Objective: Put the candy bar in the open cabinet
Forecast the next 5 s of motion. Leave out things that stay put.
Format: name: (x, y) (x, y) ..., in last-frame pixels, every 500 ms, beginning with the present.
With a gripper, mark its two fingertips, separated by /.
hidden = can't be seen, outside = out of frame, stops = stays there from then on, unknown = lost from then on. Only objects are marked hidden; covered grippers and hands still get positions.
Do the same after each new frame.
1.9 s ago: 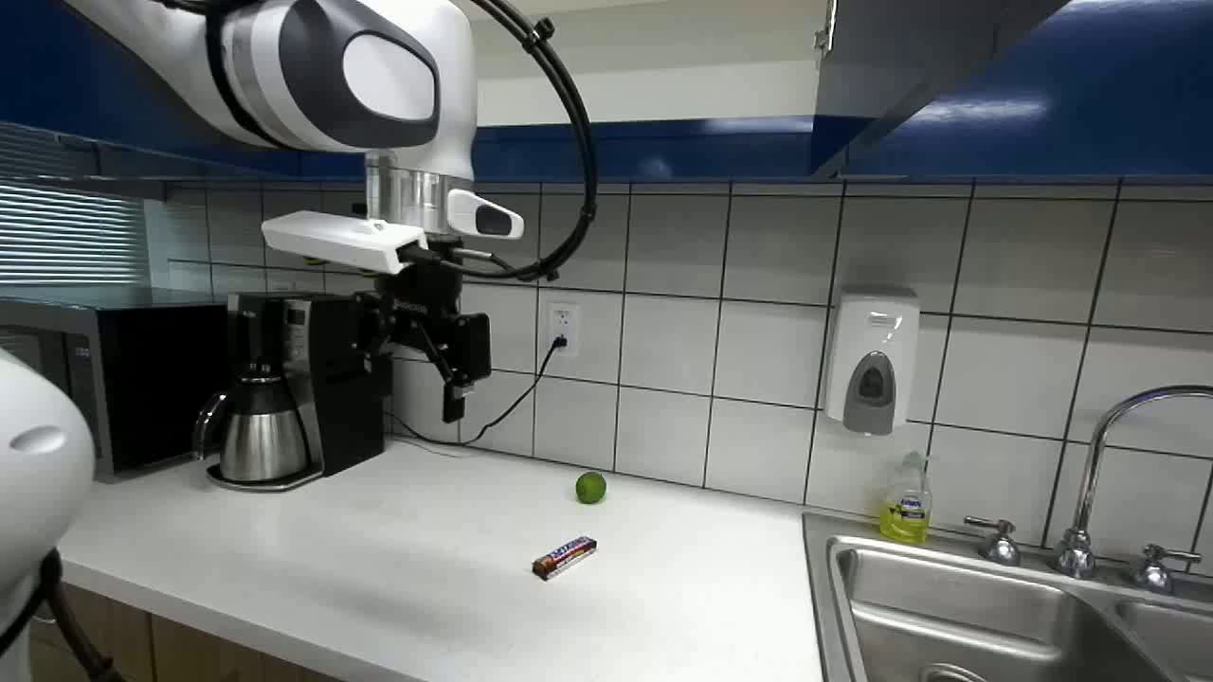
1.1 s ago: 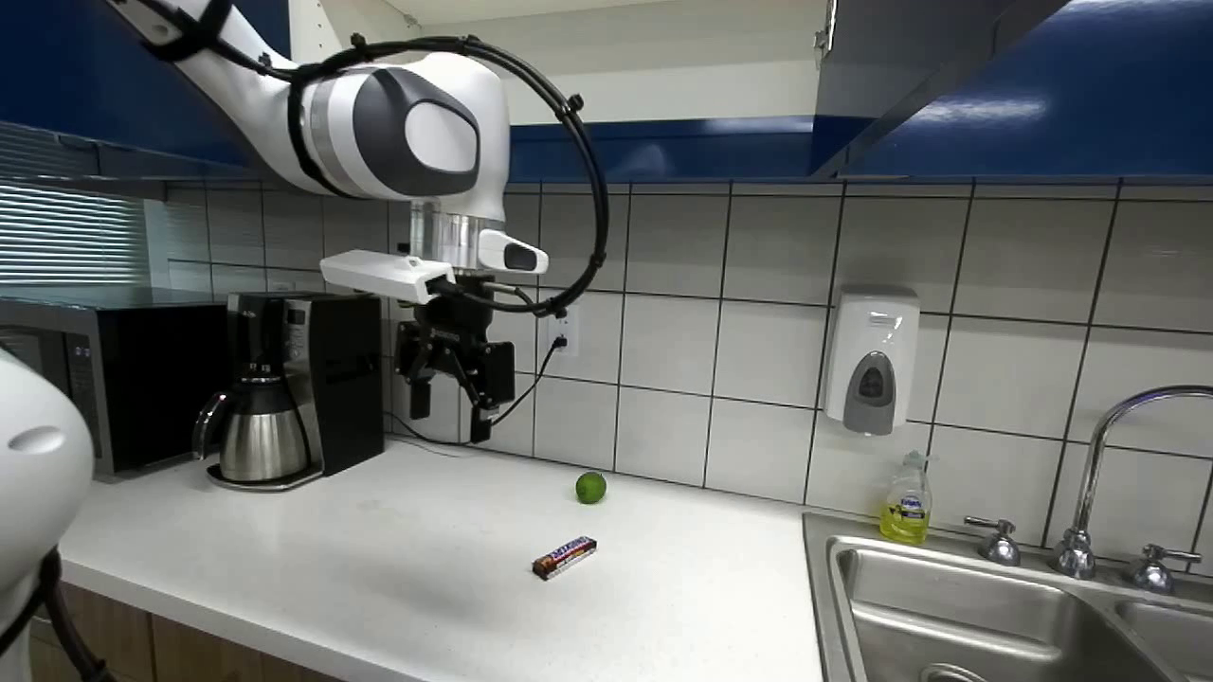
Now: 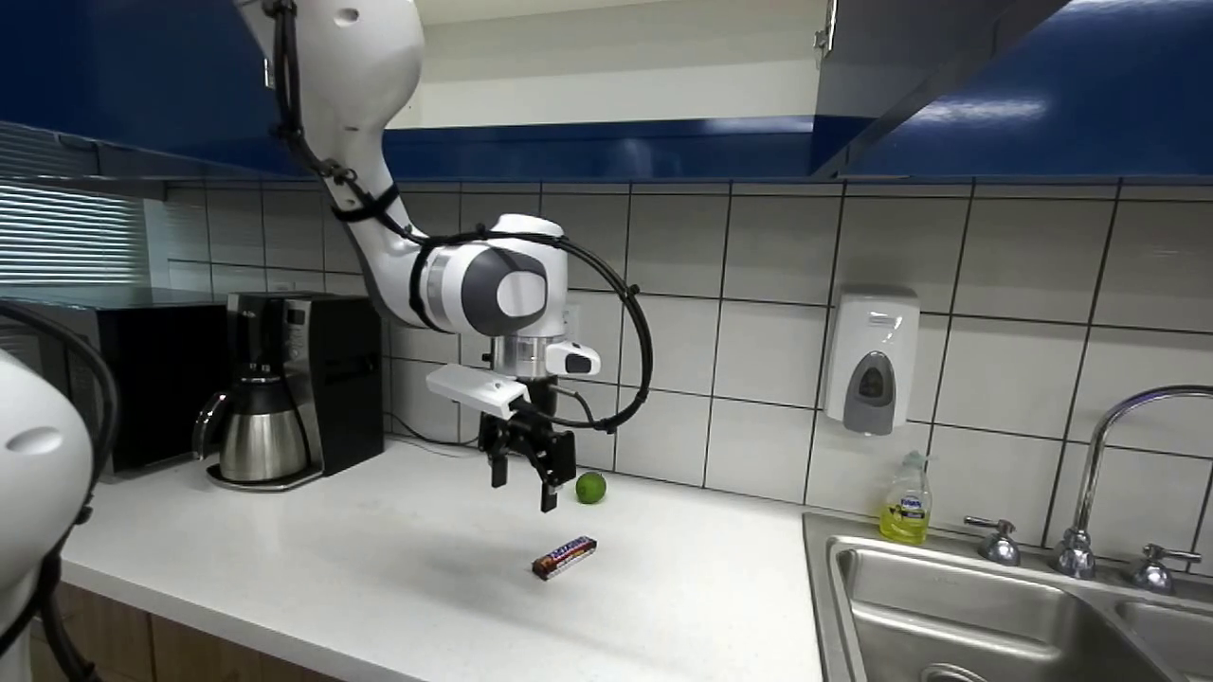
gripper: (549, 508)/(500, 488) (563, 528)/(518, 506) (576, 542)/(532, 520) (583, 545)/(540, 525) (582, 548)/(541, 527) (579, 554)/(541, 531) (578, 555)/(542, 533) (581, 556)/(545, 535) (583, 560)/(547, 540) (583, 563)/(550, 545) (572, 562)/(560, 555)

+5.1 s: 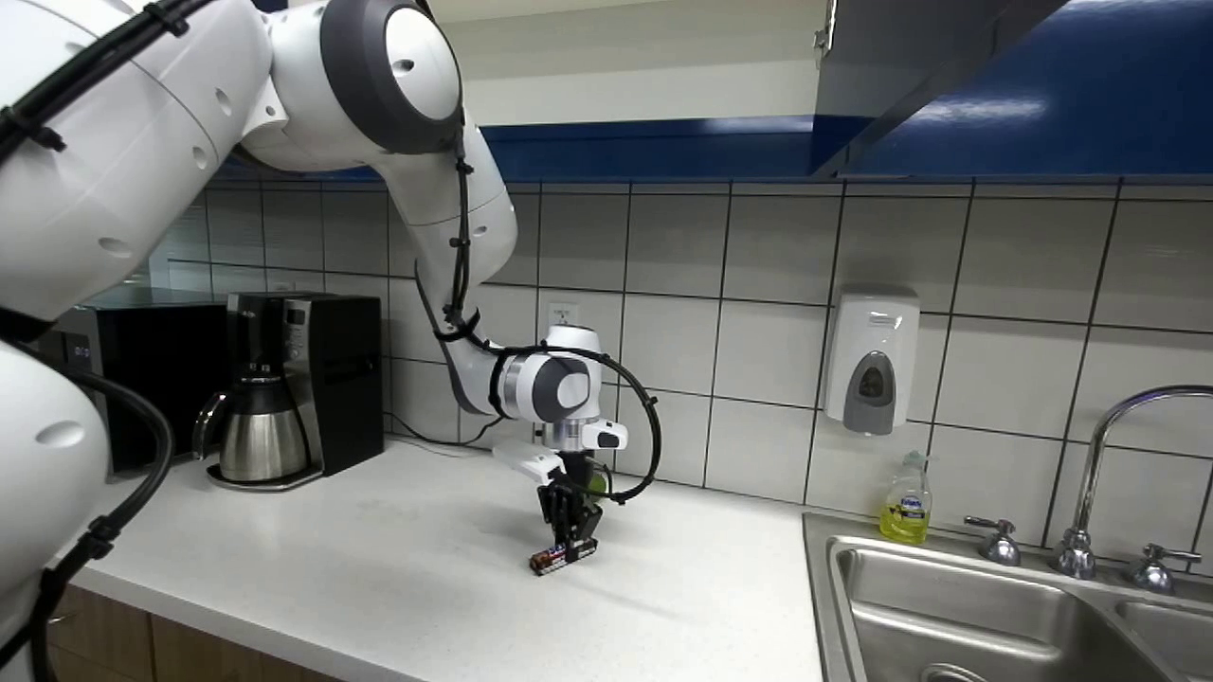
Snickers candy bar: (563, 555) (561, 550) (544, 543) (525, 536) (504, 530) (478, 512) (464, 442) (457, 318) (450, 175) (464, 78) (494, 51)
gripper: (572, 560)/(562, 554) (571, 555)/(561, 550) (563, 535)/(550, 533) (543, 526)/(530, 526) (516, 530)/(501, 530) (488, 518)/(472, 518) (480, 442)/(464, 443) (471, 320)/(454, 322) (469, 169)/(452, 174) (478, 69)/(461, 75) (511, 49)/(496, 54)

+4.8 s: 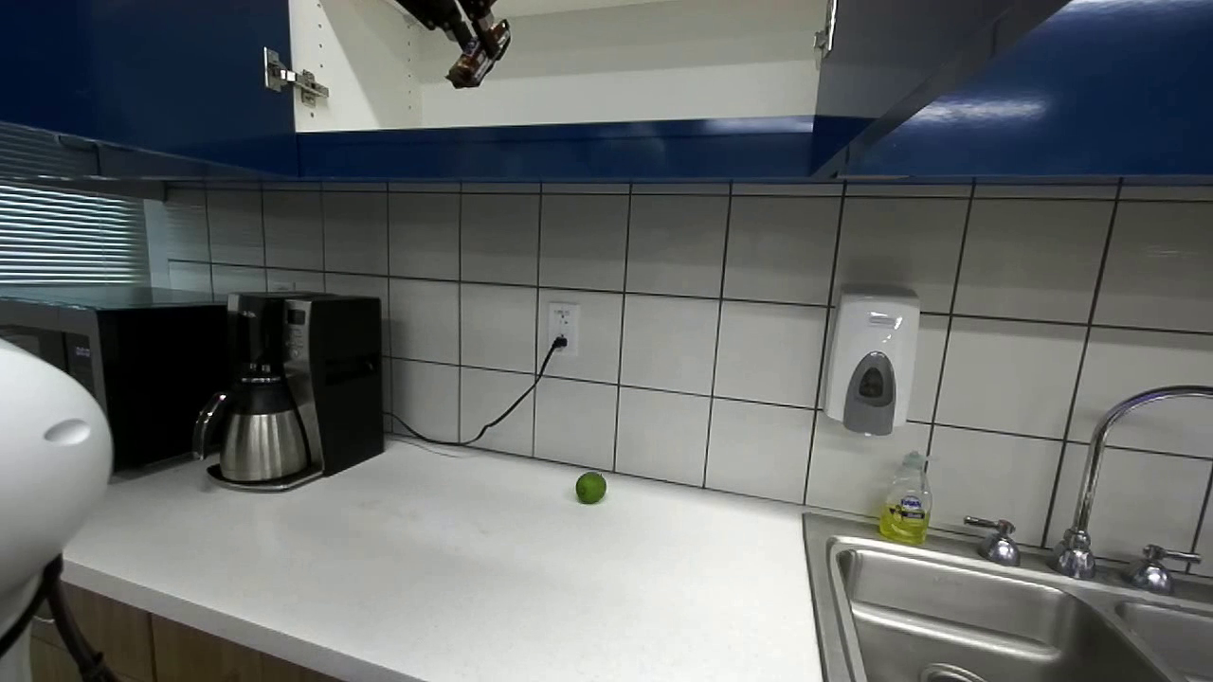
Snickers candy bar: (479, 55) (515, 46) (534, 49) (552, 74) (563, 94) (570, 112) (570, 123) stops
gripper: (496, 53)/(480, 59) (530, 47)/(515, 52) (548, 49)/(534, 54) (564, 75)/(551, 79) (577, 107)/(564, 111) (582, 114)/(567, 119) (595, 109)/(556, 121) (596, 90)/(552, 104) (583, 66)/(537, 81) (552, 62)/(500, 72) (510, 115)/(448, 125)

